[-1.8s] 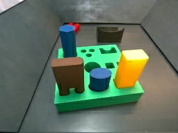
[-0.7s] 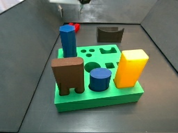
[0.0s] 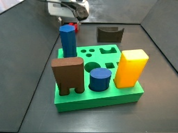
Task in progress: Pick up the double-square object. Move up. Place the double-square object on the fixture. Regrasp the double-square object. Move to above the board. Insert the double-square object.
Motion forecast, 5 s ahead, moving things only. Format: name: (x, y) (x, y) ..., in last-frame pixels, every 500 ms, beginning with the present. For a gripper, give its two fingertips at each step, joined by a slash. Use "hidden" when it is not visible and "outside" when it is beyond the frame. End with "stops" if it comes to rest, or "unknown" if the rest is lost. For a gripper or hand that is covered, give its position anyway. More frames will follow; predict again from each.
red double-square block: (71, 29) (71, 29) (71, 28) (70, 27) (69, 24) (69, 17) (68, 10) (67, 3) (69, 1) (77, 2) (87, 4)
gripper: (78, 29)/(64, 28) (78, 34)/(64, 32) (73, 33)/(67, 33) (73, 32)/(66, 31) (72, 29)/(66, 28) (72, 22)/(65, 21) (71, 14)/(64, 13) (70, 4)/(63, 4) (73, 2)/(65, 2) (82, 5)/(74, 5) (91, 8)/(83, 8)

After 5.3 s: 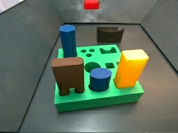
red double-square block: (92, 4) (99, 2) (104, 3) (109, 6) (110, 15) (110, 28) (110, 29) (110, 31) stops
gripper: (96, 8)/(88, 8) (104, 4)/(95, 5) (110, 3)/(102, 4) (117, 3)/(108, 4) (116, 15)/(108, 15) (115, 28)/(108, 28) (115, 29)/(108, 28) (121, 25)/(104, 25) (125, 11)/(106, 10) (128, 2)/outside (128, 1)/outside

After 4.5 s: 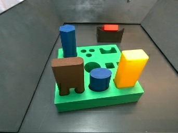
red double-square block: (110, 31) (110, 31) (110, 31) (110, 31) (110, 31) (110, 31) (110, 31) (110, 31) (110, 31) (110, 30) (110, 27)
gripper: (128, 2)/outside (128, 1)/outside (127, 1)/outside (126, 0)/outside outside outside (121, 5)/(103, 5) (118, 19)/(101, 19) (117, 29)/(101, 29) (118, 29)/(102, 30) (114, 27)/(106, 27)

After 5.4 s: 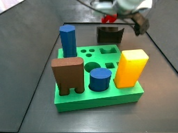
red double-square block: (111, 15) (113, 1) hidden hidden hidden hidden hidden hidden (121, 18) (120, 30) (118, 43)
gripper: (115, 17)/(107, 17) (117, 2)/(109, 2) outside outside outside outside outside outside (129, 19)/(116, 21) (125, 36)/(112, 38) (121, 49)/(109, 51)

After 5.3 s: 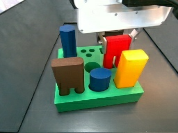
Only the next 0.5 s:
red double-square block: (117, 51) (118, 55)

